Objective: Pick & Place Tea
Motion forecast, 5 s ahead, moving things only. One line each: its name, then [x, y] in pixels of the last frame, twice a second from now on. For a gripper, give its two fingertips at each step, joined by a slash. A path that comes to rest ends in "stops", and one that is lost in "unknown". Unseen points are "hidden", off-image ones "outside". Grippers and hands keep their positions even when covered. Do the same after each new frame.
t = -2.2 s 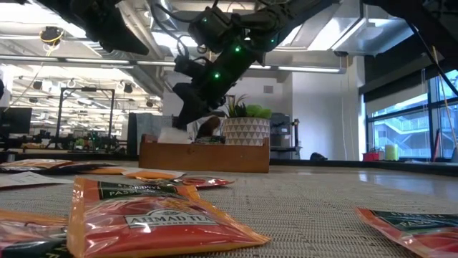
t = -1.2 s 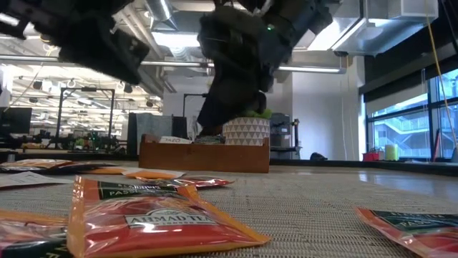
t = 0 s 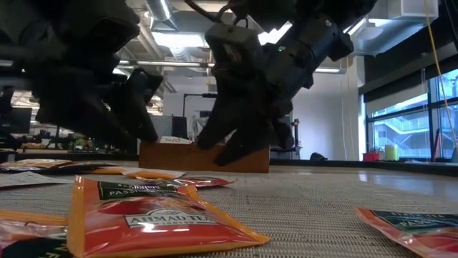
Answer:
orange Ahmad tea packet: [189, 182] [192, 181] [193, 173] [190, 169] [185, 166] [182, 164] [179, 162] [192, 58] [188, 16] [179, 10] hidden
white and orange Tazo tea packet: [153, 173] [156, 173] [154, 170] [151, 168] [145, 165] [143, 164] [143, 164] [162, 173] stops
orange Ahmad tea packet: [154, 216] [165, 215] [167, 209] [160, 205] [147, 202] [142, 201] [142, 201] [133, 232] stops
orange and dark green tea packet: [25, 238] [36, 237] [35, 226] [29, 218] [21, 211] [18, 208] [18, 208] [1, 242] stops
orange and dark green tea packet: [422, 231] [428, 231] [425, 222] [421, 220] [417, 224] [416, 225] [417, 225] [441, 242] stops
robot's left gripper: [155, 143]/[133, 149] [154, 175]/[132, 190] [160, 174]/[141, 189] [160, 174]/[144, 187] [163, 168]/[151, 179] [167, 155]/[157, 166] [164, 156]/[164, 156] [163, 61]/[163, 62] [163, 16]/[163, 16] [159, 11]/[158, 11] outside
robot's right gripper: [201, 148]/[217, 164] [201, 157]/[219, 173] [207, 177]/[224, 190] [194, 173]/[211, 188] [199, 177]/[215, 192] [199, 178]/[216, 192] [197, 174]/[213, 188] [204, 137]/[215, 156] [232, 31]/[234, 51] [212, 8]/[214, 34] outside/[195, 29]

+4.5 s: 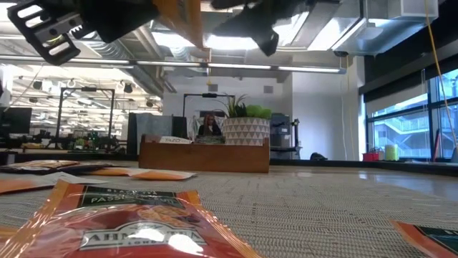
orange Ahmad tea packet: [179, 10] hidden [201, 1] hidden [213, 3] [210, 9] [207, 15] [245, 33] [265, 42] [265, 40] [262, 30]
robot's left gripper: [159, 11]/[158, 11] outside outside outside outside outside outside outside [223, 33]/[223, 20] [241, 36]/[242, 20] [242, 37]/[243, 23]
robot's right gripper: [212, 8]/[214, 34] outside/[195, 29] outside/[184, 21] outside/[183, 6] outside outside [192, 0]/[192, 2] [250, 38]/[250, 38] [264, 33]/[264, 34] [264, 33]/[264, 33] [261, 22]/[261, 23]

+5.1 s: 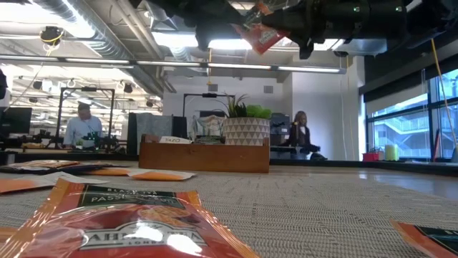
orange Ahmad tea packet: [260, 27] [260, 30] [254, 51] [246, 108] [243, 137] [242, 142] [242, 146] [242, 150] stops
orange Ahmad tea packet: [133, 229] [133, 229] [133, 229] [133, 229] [133, 229] [133, 229] [133, 229] [133, 229] [133, 229] [133, 229] [142, 232]
robot's left gripper: [244, 34]/[244, 21] [249, 22]/[249, 20] [240, 41]/[240, 41] [241, 103]/[241, 103] [240, 128]/[240, 128] [237, 133]/[237, 133] [244, 110]/[244, 109] [227, 37]/[226, 29] [180, 91]/[175, 85] [150, 135]/[144, 132] [144, 177]/[135, 178]
robot's right gripper: [261, 20]/[261, 21] [261, 19]/[261, 20] [276, 43]/[275, 50] [286, 73]/[287, 80] [292, 86]/[294, 93] [292, 86]/[294, 93] [293, 87]/[295, 94] [296, 91]/[298, 98] [270, 67]/[271, 79] [197, 103]/[203, 114] [180, 137]/[189, 145]

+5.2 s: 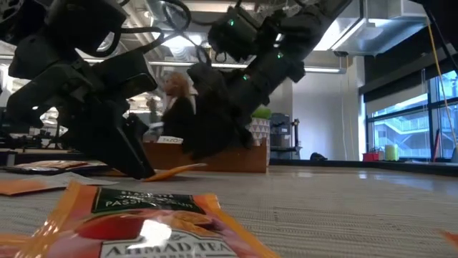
white and orange Tazo tea packet: [172, 172] [172, 172] [172, 172] [172, 171] [173, 171] [167, 102] [166, 120] [170, 144] [170, 149] stops
robot's left gripper: [145, 188]/[136, 189] [144, 192]/[135, 194] [146, 192]/[137, 194] [146, 192]/[136, 194] [144, 167]/[132, 165] [140, 56]/[130, 45] [133, 34]/[123, 23] [135, 38]/[125, 28] [135, 43]/[126, 33] [125, 77]/[115, 68] [126, 107]/[108, 95]
robot's right gripper: [181, 149]/[191, 158] [193, 164]/[206, 174] [189, 157]/[201, 170] [192, 161]/[197, 166] [193, 159]/[193, 160] [179, 75]/[179, 75] [176, 107]/[176, 107] [179, 131]/[179, 131] [174, 126]/[177, 127] [178, 90]/[183, 95] [218, 111]/[220, 122]

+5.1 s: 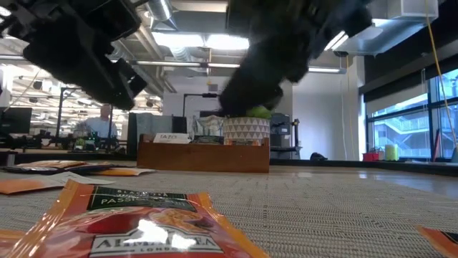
orange Ahmad tea packet: [140, 231] [140, 231] [140, 231] [140, 231] [145, 234] [153, 231] [160, 228] [165, 226] [167, 226] [169, 225] [171, 224]
orange and dark green tea packet: [7, 246] [7, 246] [7, 246] [7, 246] [13, 246] [14, 248] [15, 250] [16, 250] [16, 247] stops
robot's left gripper: [133, 108]/[114, 96] [160, 80]/[144, 63] [133, 44]/[93, 6] [106, 51]/outside [107, 219]/outside [123, 245]/outside [138, 242]/[88, 257] [142, 240]/[96, 256] [143, 241]/[98, 257] [143, 241]/outside [150, 237]/[111, 253]
robot's right gripper: [221, 102]/[221, 115] [213, 63]/[209, 86] [212, 44]/[206, 77] [215, 50]/[207, 84] [218, 119]/[208, 145] [210, 176]/[215, 203] [216, 167]/[228, 209] [217, 178]/[227, 204] [215, 181]/[224, 203] [206, 166]/[226, 210] [220, 189]/[234, 214]

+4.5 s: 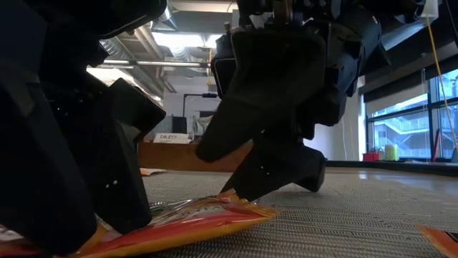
orange Ahmad tea packet: [169, 225] [171, 224] [172, 223] [184, 205] [211, 160] [237, 114] [242, 121] [241, 141] [241, 147] [241, 151] [241, 152]
orange and dark green tea packet: [16, 245] [17, 244] [17, 243] [26, 242] [45, 240] [64, 238] [68, 238] stops
robot's left gripper: [143, 241]/outside [150, 237]/[111, 253] [151, 237]/[113, 252] [143, 205]/[101, 209] outside outside outside outside [154, 3]/outside [158, 6]/outside outside
robot's right gripper: [206, 166]/[226, 210] [220, 189]/[234, 214] [225, 200]/[230, 208] [218, 191]/[218, 191] [237, 43]/[237, 43] [252, 85]/[252, 85] [255, 108]/[255, 108] [250, 135]/[251, 135] [250, 135]/[251, 135] [238, 63]/[236, 73] outside/[320, 30]

